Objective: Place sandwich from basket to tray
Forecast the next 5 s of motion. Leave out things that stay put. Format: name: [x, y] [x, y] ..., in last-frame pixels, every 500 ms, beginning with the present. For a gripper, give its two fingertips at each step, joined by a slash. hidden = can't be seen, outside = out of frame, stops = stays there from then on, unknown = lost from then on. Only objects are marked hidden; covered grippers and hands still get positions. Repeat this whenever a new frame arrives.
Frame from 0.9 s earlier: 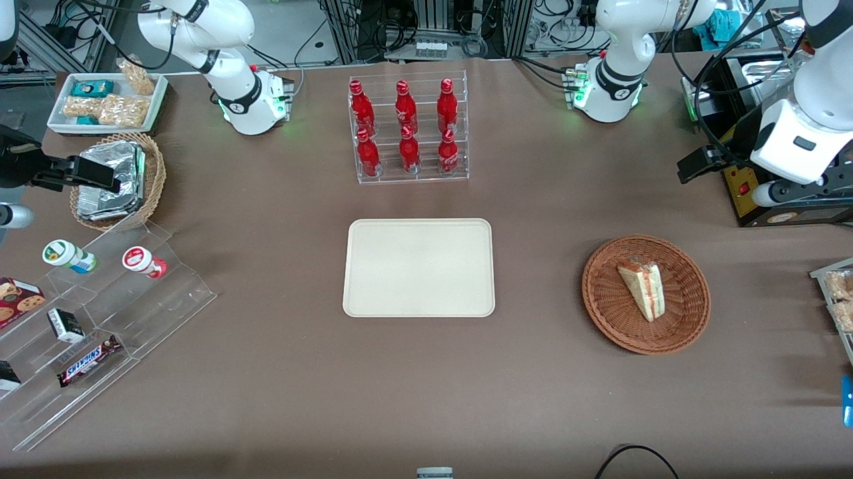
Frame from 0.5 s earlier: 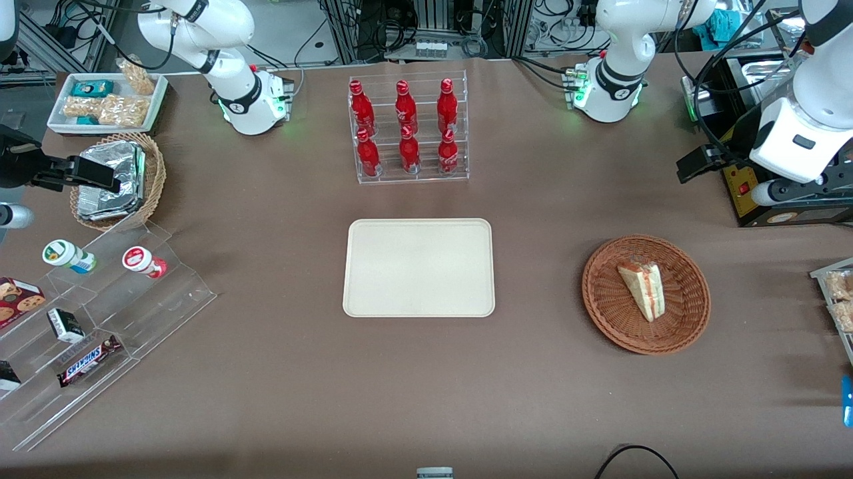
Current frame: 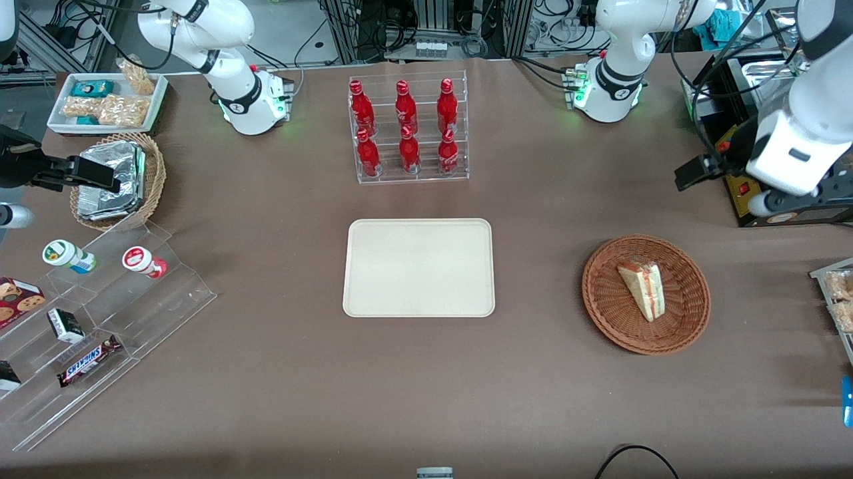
wrapped triangular sandwich: [644, 289] [644, 289] [644, 289] [644, 289] [644, 289] [644, 289] [644, 289] [645, 293] [601, 290] [508, 275] [437, 261]
gripper: [680, 185]/[731, 172] [657, 247]/[700, 233] [650, 279]/[688, 265] [633, 283]/[667, 270] [637, 282]/[670, 268] [631, 284]/[662, 270] [638, 284]/[650, 277] [646, 288]/[652, 284] [608, 281]/[615, 279] [486, 249]/[493, 248] [428, 245]/[435, 245]

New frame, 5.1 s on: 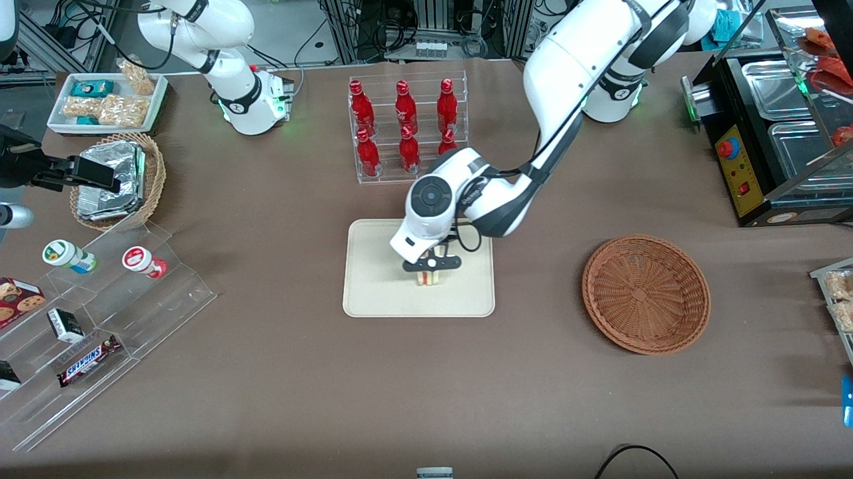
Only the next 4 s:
gripper: [425, 245]/[432, 244] [411, 246]/[436, 244] [452, 259]/[492, 249] [582, 209]/[631, 192] [691, 181]/[745, 165] [707, 173]/[762, 158] [701, 148]/[757, 133] stops

